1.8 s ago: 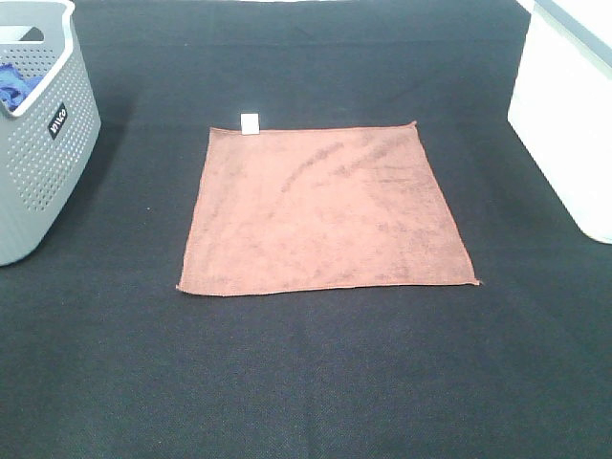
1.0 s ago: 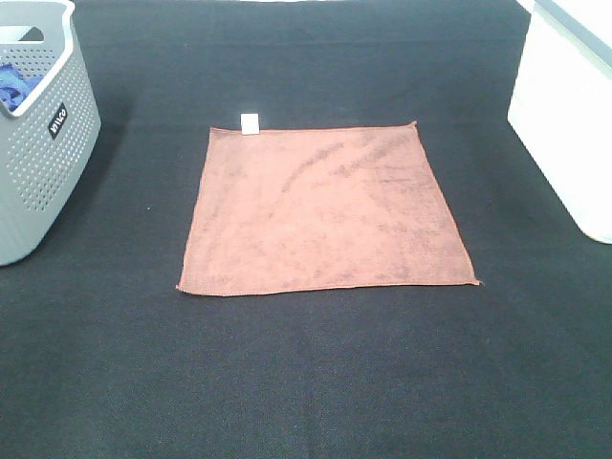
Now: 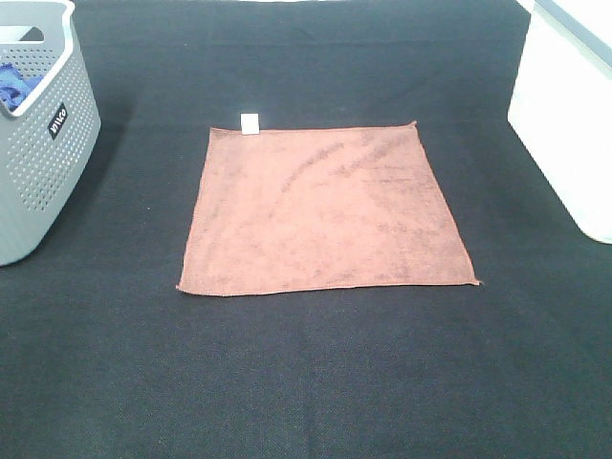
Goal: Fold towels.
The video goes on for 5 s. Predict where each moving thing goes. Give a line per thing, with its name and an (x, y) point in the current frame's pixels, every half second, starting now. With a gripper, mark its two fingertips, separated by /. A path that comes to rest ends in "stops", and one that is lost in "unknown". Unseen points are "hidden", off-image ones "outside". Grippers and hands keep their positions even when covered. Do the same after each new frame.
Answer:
left gripper: outside outside outside outside outside outside (58, 272)/(29, 296) (115, 267)/(85, 294) (197, 255)/(168, 286) (200, 247)/(168, 274) (223, 248)/(182, 274)
right gripper: outside outside outside outside outside outside (538, 270)/(610, 298) (510, 256)/(591, 285) (471, 234)/(551, 259) (447, 239)/(517, 260) (427, 239)/(489, 261)

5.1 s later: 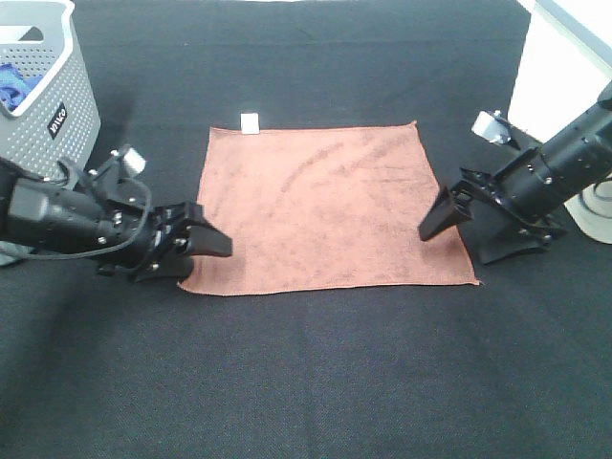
orange towel: (322, 212) (325, 210) (325, 210) (323, 216) (319, 231) (315, 226) (312, 211) (312, 196) stops
left gripper: (232, 249)/(189, 275) (256, 254)/(221, 271) (242, 265)/(224, 275) (223, 280)/(217, 284) (203, 293)/(197, 298) (196, 252)/(191, 257) (202, 191)/(197, 195) (214, 159)/(209, 164) (234, 159)/(211, 165) (231, 172)/(211, 179) (224, 188)/(211, 194)
right gripper: (422, 238)/(482, 260) (395, 240)/(446, 263) (411, 255)/(436, 267) (431, 271)/(437, 276) (447, 280)/(453, 283) (441, 238)/(447, 243) (421, 177)/(427, 181) (406, 158)/(412, 162) (387, 154)/(430, 171) (391, 159)/(443, 177) (400, 166)/(454, 184)

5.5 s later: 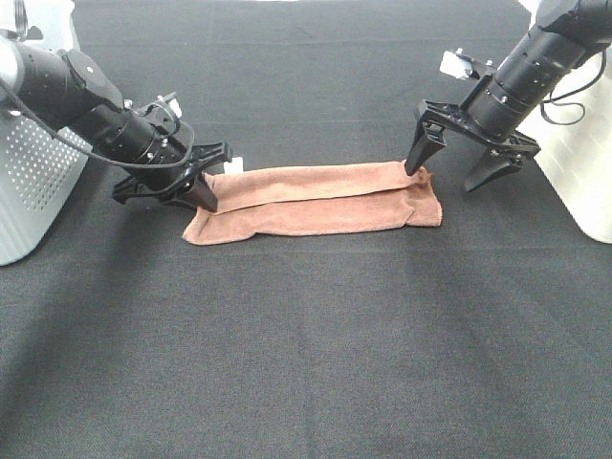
orange towel: (314, 200) (278, 193) (281, 188) (309, 192) (312, 194) (315, 196) (317, 197) (317, 197) (317, 197) (324, 197) (329, 196)
left gripper: (217, 205)/(211, 210) (186, 166)/(180, 172) (244, 130)/(237, 136) (339, 145)/(330, 150) (317, 121)/(296, 130) (296, 98)/(263, 111) (280, 82)/(238, 98) (279, 86)/(236, 102) (278, 90)/(235, 106) (272, 97)/(229, 111) (258, 85)/(212, 96)
right gripper: (408, 173)/(467, 190) (408, 175)/(468, 192) (408, 177)/(468, 194) (398, 174)/(457, 192) (349, 157)/(401, 184) (300, 140)/(346, 175) (268, 130)/(309, 170) (284, 139)/(326, 174) (301, 148)/(342, 179) (326, 181)/(374, 201) (363, 159)/(418, 175)

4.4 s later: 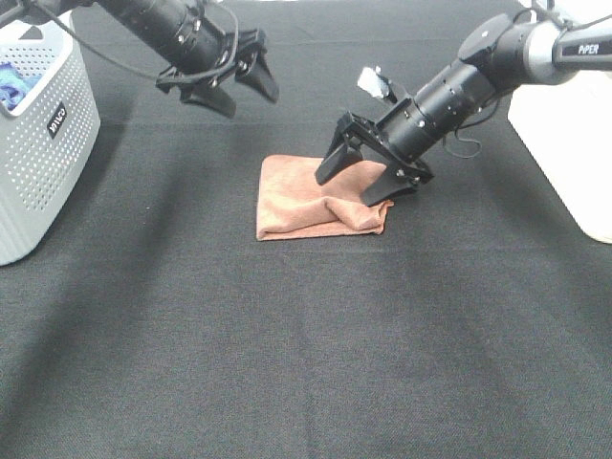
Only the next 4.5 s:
left gripper: (276, 100)/(233, 116) (258, 85)/(212, 96) outside outside outside outside outside outside outside outside
right gripper: (319, 183)/(365, 203) (355, 172)/(407, 189) (396, 106)/(460, 120) outside outside outside outside outside outside outside

